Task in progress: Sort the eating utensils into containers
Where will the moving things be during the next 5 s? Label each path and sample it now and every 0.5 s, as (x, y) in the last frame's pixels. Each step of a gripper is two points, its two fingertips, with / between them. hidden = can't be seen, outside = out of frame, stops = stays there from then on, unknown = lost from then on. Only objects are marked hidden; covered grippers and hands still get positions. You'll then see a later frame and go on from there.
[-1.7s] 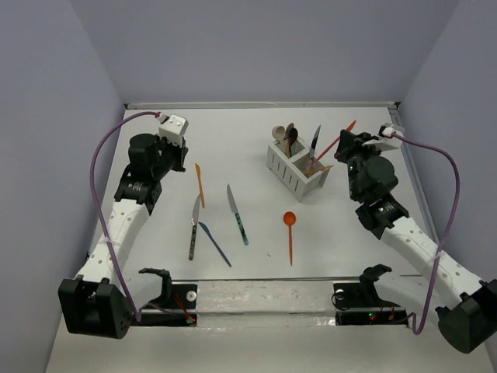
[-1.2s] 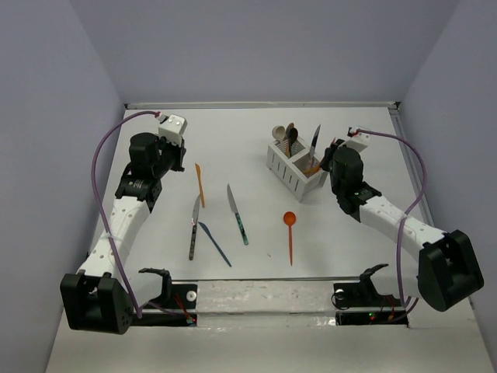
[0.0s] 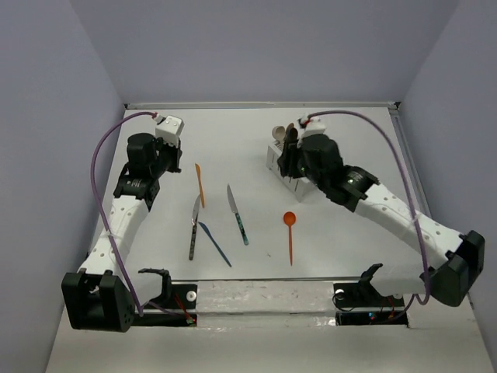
orange plastic spoon: (290, 235) (283, 220) (276, 203) (268, 186) (285, 130) (285, 139) (283, 147) (282, 150) (281, 151) hidden (281, 151)
steel knife with green handle: (237, 214) (237, 214) (237, 214) (237, 214) (237, 214) (237, 214) (237, 214) (237, 214) (238, 214) (245, 173) (299, 138)
left gripper: (169, 154)/(182, 152) (155, 157)/(177, 156) (142, 160)/(174, 162) (129, 163)/(171, 167) stops
right gripper: (280, 162)/(290, 140) (272, 185)/(275, 164) (269, 183)/(272, 171) (265, 181)/(269, 179) (282, 132)/(287, 131) (283, 133)/(295, 133) (262, 158)/(280, 157) (232, 192)/(254, 189) (227, 206)/(239, 204) (241, 177)/(246, 174) (293, 148)/(298, 148)

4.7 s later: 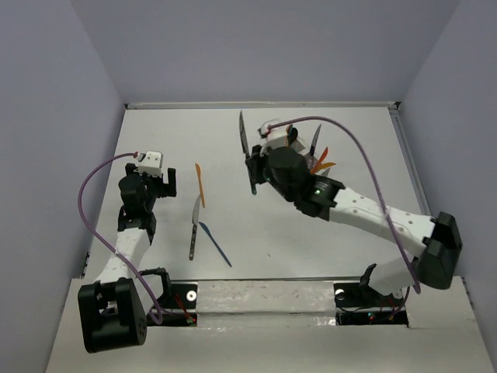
steel knife with green handle: (248, 153) (325, 131) (323, 141) (321, 154) (323, 156) (323, 156) (323, 156) (323, 156) hidden (323, 156) (323, 156)
blue plastic knife: (215, 243) (215, 243) (215, 243) (215, 243) (215, 243) (215, 243) (215, 243) (231, 241) (293, 156) (314, 138) (310, 145)
left gripper: (130, 164)/(172, 169) (130, 164)/(172, 169) (129, 164)/(172, 169) (129, 165)/(172, 170) (129, 165)/(172, 170) (119, 168)/(162, 167) stops
right gripper: (247, 162)/(252, 159) (317, 141)/(322, 142) (312, 151)/(318, 152) (309, 149)/(326, 155) (257, 137)/(271, 132) (200, 230)/(218, 227) (207, 236)/(214, 234) (224, 236)/(228, 234) (286, 163)/(291, 162) (305, 154)/(311, 155) (302, 159)/(308, 159)

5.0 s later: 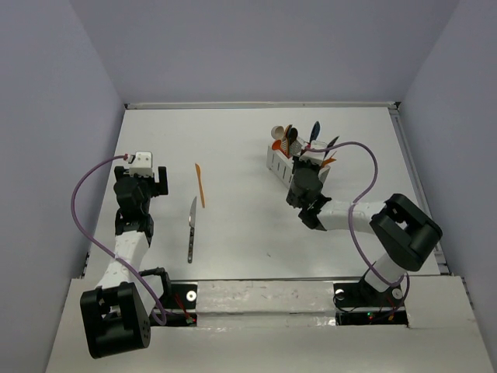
blue plastic knife: (310, 145) (308, 146) (306, 153) hidden (304, 156) stops
yellow-orange plastic knife: (200, 185) (200, 185) (200, 185) (200, 185) (200, 185) (201, 185) (207, 188) (241, 212) (255, 225) (256, 226) (258, 172)
right gripper: (302, 159)/(308, 159) (301, 158)/(306, 159) (301, 146)/(332, 154) (254, 146)/(286, 150) (187, 156)/(211, 152) (188, 172)/(211, 168) (198, 183)/(209, 180) (234, 207)/(238, 204) (246, 219)/(251, 217) (248, 221)/(252, 218) (254, 167)/(258, 166)

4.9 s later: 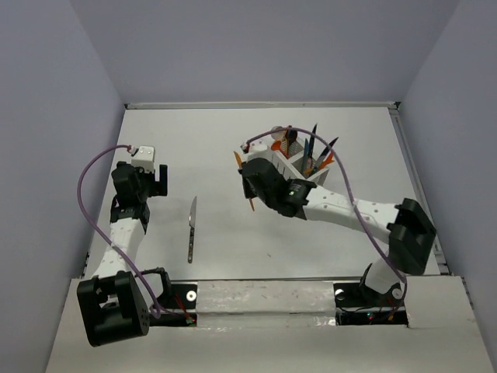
yellow-orange plastic knife: (244, 180) (315, 141) (319, 143) (309, 149) (301, 155) stops
steel knife with dark handle: (192, 229) (192, 229) (192, 229) (192, 229) (192, 229) (191, 229) (190, 229) (188, 215) (186, 152) (187, 144) (189, 137)
left gripper: (121, 162)/(163, 165) (121, 162)/(163, 165) (121, 162)/(163, 165) (152, 167)/(186, 179) (182, 174)/(208, 197) (184, 197)/(206, 214) (189, 225)/(193, 229) (186, 214)/(191, 217) (180, 158)/(186, 159) (184, 154)/(190, 155) (188, 150)/(194, 150)
right gripper: (240, 173)/(245, 171) (310, 147)/(315, 148) (312, 151)/(317, 152) (309, 146)/(331, 152) (306, 142)/(342, 153) (306, 148)/(342, 155) (306, 152)/(343, 157) (322, 152)/(356, 162) (274, 159)/(294, 148) (238, 160)/(250, 152) (201, 160)/(207, 156)

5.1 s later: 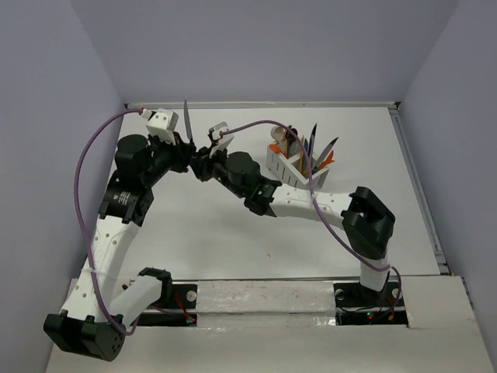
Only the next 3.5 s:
steel knife with dark handle: (189, 135) (217, 138) (288, 135) (316, 135) (316, 138) (308, 150) stops
left gripper: (189, 149)/(195, 149) (189, 141)/(202, 154) (157, 152)/(191, 162) (142, 159)/(185, 168) stops
right gripper: (191, 160)/(196, 157) (214, 159)/(221, 155) (281, 154)/(287, 153) (308, 152)/(313, 153) (308, 154)/(315, 154) (311, 152)/(328, 149) (343, 139)/(359, 121) (367, 166)/(385, 180)

